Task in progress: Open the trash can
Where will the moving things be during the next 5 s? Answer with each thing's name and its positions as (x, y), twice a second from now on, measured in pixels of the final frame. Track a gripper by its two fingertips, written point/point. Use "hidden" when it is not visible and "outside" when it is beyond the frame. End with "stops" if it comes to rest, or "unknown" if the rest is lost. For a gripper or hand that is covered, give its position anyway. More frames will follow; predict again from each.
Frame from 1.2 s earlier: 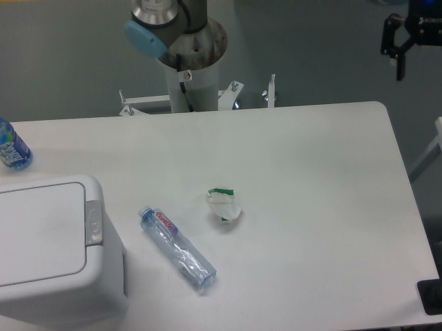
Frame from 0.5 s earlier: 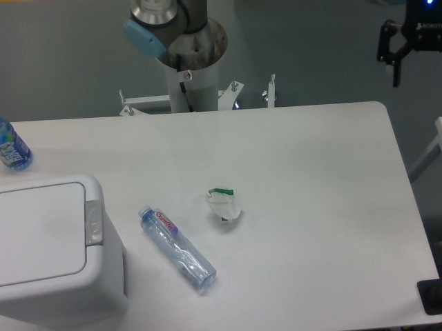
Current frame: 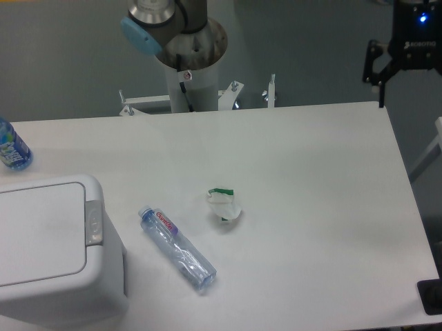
gripper: outside/(386, 104) (390, 141)/(331, 143) (304, 180)/(253, 183) (245, 209)/(193, 215) (188, 219)/(134, 225) (169, 224)/(114, 228) (157, 223)/(102, 226) (157, 223)/(103, 226) (157, 223)/(103, 226) (160, 220)/(101, 221) (265, 187)/(205, 188)

